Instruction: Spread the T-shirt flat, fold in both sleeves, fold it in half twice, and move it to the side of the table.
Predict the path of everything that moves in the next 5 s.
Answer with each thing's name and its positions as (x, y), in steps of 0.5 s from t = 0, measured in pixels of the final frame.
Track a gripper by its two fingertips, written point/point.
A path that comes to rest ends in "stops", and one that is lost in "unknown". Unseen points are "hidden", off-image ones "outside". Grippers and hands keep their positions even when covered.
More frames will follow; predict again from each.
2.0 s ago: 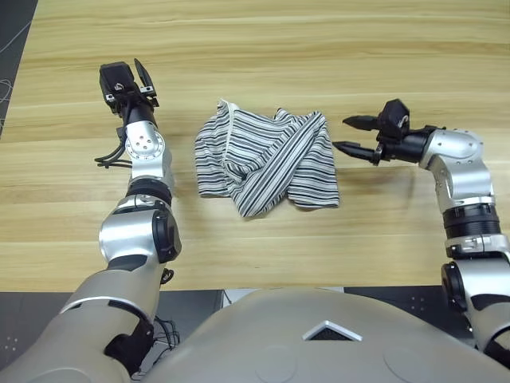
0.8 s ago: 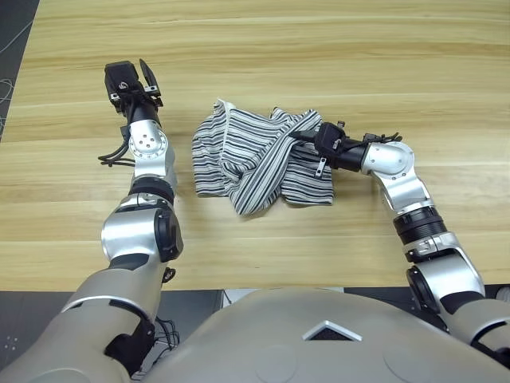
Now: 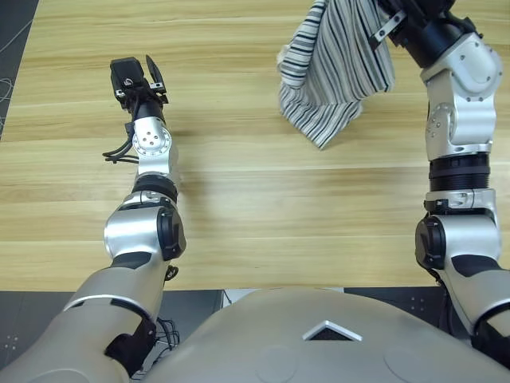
black and white striped T-shirt: (335, 64) (315, 104) (337, 65) (331, 128) (331, 128) (331, 128) (331, 128) (324, 87) (322, 17) (365, 76) (350, 147)
left gripper: (122, 59)/(147, 55) (195, 20)/(227, 36) (206, 24)/(238, 46) (216, 46)/(245, 68) (263, 86)/(286, 119) (266, 89)/(289, 122) (267, 93)/(290, 126) (265, 91)/(289, 123) (255, 81)/(281, 112) (213, 59)/(245, 89) (157, 53)/(196, 82)
right gripper: (355, 0)/(355, 0) (328, 80)/(328, 89) outside (357, 138)/(357, 147) (366, 119)/(364, 143) (328, 75)/(322, 97) (332, 85)/(328, 98) (333, 89)/(330, 94) outside outside (324, 193)/(323, 198)

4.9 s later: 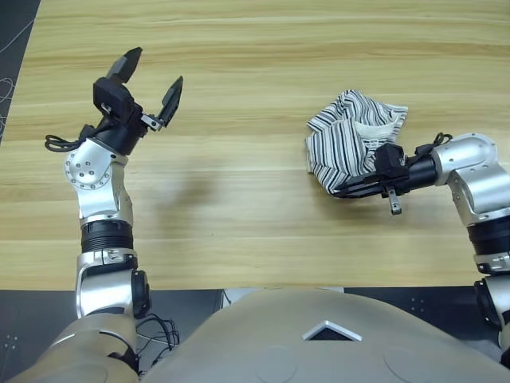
black and white striped T-shirt: (354, 141) (338, 166) (336, 172) (336, 172) (336, 172) (338, 166) (346, 140) (349, 106) (323, 36) (319, 26) (321, 57)
left gripper: (141, 48)/(182, 76) (223, 72)/(251, 107) (293, 85)/(309, 129) (304, 91)/(317, 139) (291, 91)/(305, 139) (289, 94)/(303, 141) (283, 91)/(299, 138) (278, 82)/(296, 130) (278, 58)/(301, 113) (261, 43)/(289, 100) (252, 53)/(276, 107)
right gripper: (334, 189)/(333, 195) (295, 203)/(297, 211) (317, 186)/(322, 207) (372, 124)/(371, 149) (374, 138)/(374, 162) (366, 127)/(366, 149) (376, 62)/(376, 77) (378, 6)/(378, 13) outside outside outside

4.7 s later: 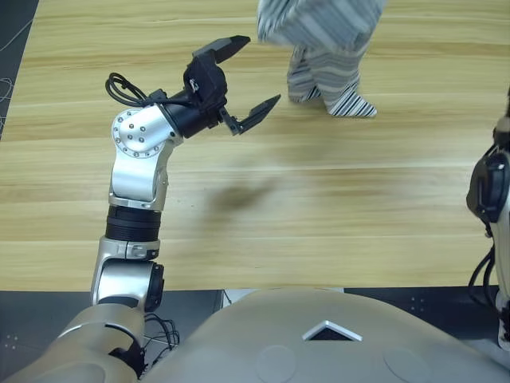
black and white striped T-shirt: (325, 38) (317, 69) (310, 99) (305, 117) (305, 117) (300, 117) (286, 114) (272, 52) (269, 17) (264, 74) (257, 150)
left gripper: (250, 38)/(280, 95) (252, 63)/(273, 115) (255, 87)/(265, 134) (261, 109)/(262, 147) (270, 125)/(266, 144) (265, 121)/(262, 129) (246, 98)/(243, 107) outside outside outside outside
right gripper: outside outside outside (322, 142)/(322, 149) (321, 141)/(322, 148) (322, 129)/(322, 136) (323, 100)/(323, 108) outside outside outside outside

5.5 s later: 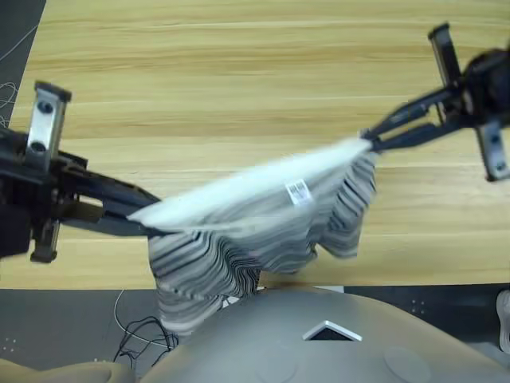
black and white striped T-shirt: (251, 227) (245, 60) (313, 2) (279, 86) (255, 152) (251, 169) (253, 169) (255, 174) (256, 185) (257, 195) (256, 194)
left gripper: (164, 206)/(166, 230) outside outside outside (212, 220)/(208, 226) (226, 240)/(219, 251) (229, 200)/(224, 214) (220, 168)/(217, 181) (212, 162)/(210, 178) (204, 157)/(202, 175) (220, 148)/(220, 163)
right gripper: (363, 136)/(367, 147) outside outside outside (321, 188)/(324, 195) (314, 192)/(319, 205) (306, 179)/(309, 193) (304, 162)/(305, 175) (307, 136)/(306, 150) (310, 109)/(308, 124) (304, 87)/(299, 99)

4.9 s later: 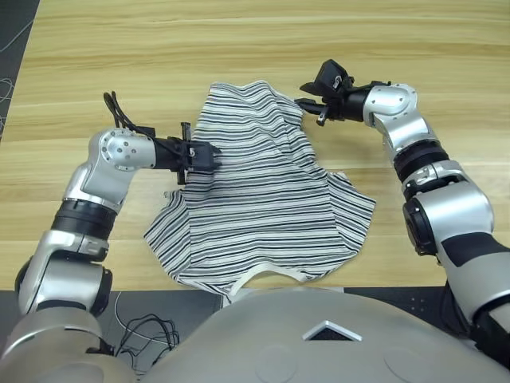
black and white striped T-shirt: (257, 195) (256, 188) (255, 185) (255, 185) (259, 183) (263, 181) stops
left gripper: (221, 149)/(221, 164) (218, 144)/(218, 159) (217, 143)/(217, 157) (219, 146)/(219, 161) (222, 149)/(222, 164) (223, 119)/(225, 136) (220, 65)/(225, 85) (215, 87)/(222, 102) (175, 42)/(186, 58) (141, 175)/(154, 193) (149, 227)/(158, 242)
right gripper: (300, 88)/(294, 101) (315, 85)/(311, 94) (323, 63)/(319, 70) (310, 85)/(306, 95) (305, 116)/(301, 128) (303, 106)/(300, 120) (302, 95)/(298, 110) (298, 106)/(294, 120) (296, 69)/(291, 86) (325, 25)/(316, 45) (326, 34)/(318, 54)

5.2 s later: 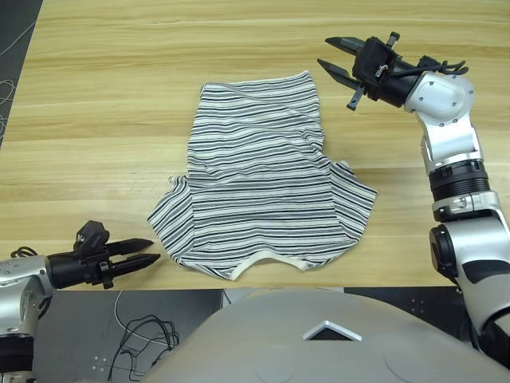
black and white striped T-shirt: (261, 178) (261, 178) (261, 178) (261, 178) (262, 178) (267, 177) (269, 176) stops
left gripper: (154, 243)/(161, 255) (158, 229)/(165, 237) (163, 227)/(167, 232) (163, 221)/(166, 223) (169, 211)/(172, 213) (211, 208)/(214, 212) (222, 209)/(227, 221) (233, 210)/(239, 230) (239, 212)/(246, 236) (203, 171)/(217, 201) (167, 125)/(188, 160)
right gripper: (325, 40)/(317, 59) (321, 48)/(314, 67) (319, 55)/(311, 73) (316, 60)/(309, 78) (312, 65)/(306, 84) (308, 71)/(303, 90) (306, 73)/(301, 91) (304, 75)/(299, 93) (302, 77)/(297, 94) (344, 89)/(338, 104) (387, 101)/(379, 114)

